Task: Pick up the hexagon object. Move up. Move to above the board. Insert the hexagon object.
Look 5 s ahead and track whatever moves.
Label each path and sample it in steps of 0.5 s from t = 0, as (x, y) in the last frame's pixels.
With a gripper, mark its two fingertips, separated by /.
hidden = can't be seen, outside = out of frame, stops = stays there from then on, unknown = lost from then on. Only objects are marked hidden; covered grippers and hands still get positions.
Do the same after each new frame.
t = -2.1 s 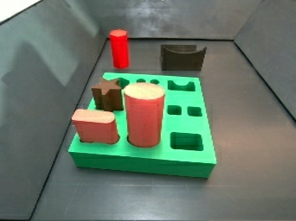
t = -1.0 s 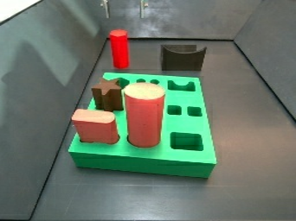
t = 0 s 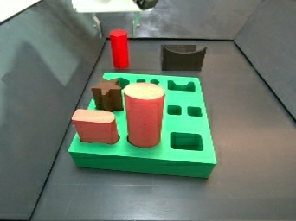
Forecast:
red hexagonal peg: (120, 49) (120, 49) (116, 48) (114, 49) (113, 43) (112, 30) (112, 15) (111, 2) hidden hidden hidden
gripper: (133, 37)/(105, 37) (132, 47)/(105, 48) (124, 50)/(112, 50) (122, 49)/(110, 49) (121, 46)/(109, 47) (120, 32)/(107, 32) (120, 15)/(106, 16) outside outside outside outside

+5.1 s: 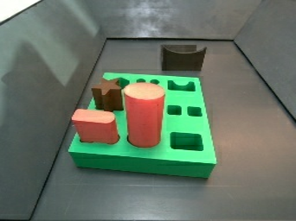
red hexagonal peg: hidden hidden hidden (140, 4) (133, 19) (126, 34) (119, 49) (117, 57) (116, 61) (115, 65) (115, 70)
gripper: outside outside outside outside (150, 21)/(130, 20) (143, 37)/(123, 36) (131, 52)/(113, 51) (129, 61)/(111, 60) (126, 63)/(109, 62) (126, 64)/(109, 63) (128, 68)/(111, 67)

